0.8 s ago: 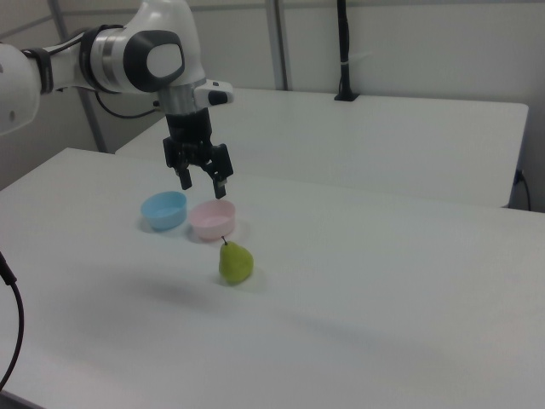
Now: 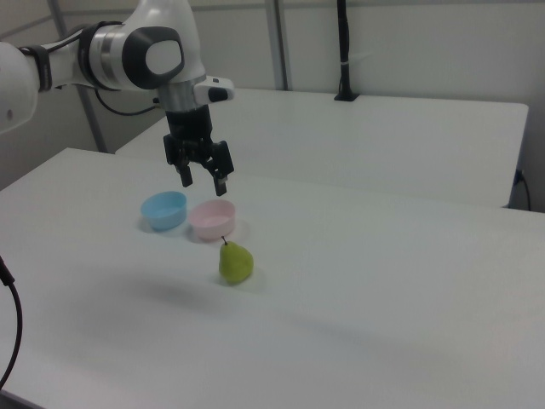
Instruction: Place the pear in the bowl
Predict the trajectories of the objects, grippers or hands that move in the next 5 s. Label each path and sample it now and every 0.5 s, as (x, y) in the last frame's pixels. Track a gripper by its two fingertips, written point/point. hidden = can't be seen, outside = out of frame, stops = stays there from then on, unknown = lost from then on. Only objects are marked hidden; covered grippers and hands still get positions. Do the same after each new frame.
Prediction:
green pear: (236, 263) (236, 263) (236, 263) (236, 263) (236, 263) (236, 263) (234, 238) (233, 212) (222, 202) (210, 193) (210, 200)
gripper: (221, 194)/(190, 186) (222, 194)/(192, 186) (223, 196)/(192, 187) (226, 211)/(194, 203) (239, 241)/(206, 235) (250, 264)/(218, 260) (249, 268)/(226, 265) (242, 225)/(220, 220) (233, 198)/(213, 190) (217, 204)/(199, 196) (214, 221)/(196, 214)

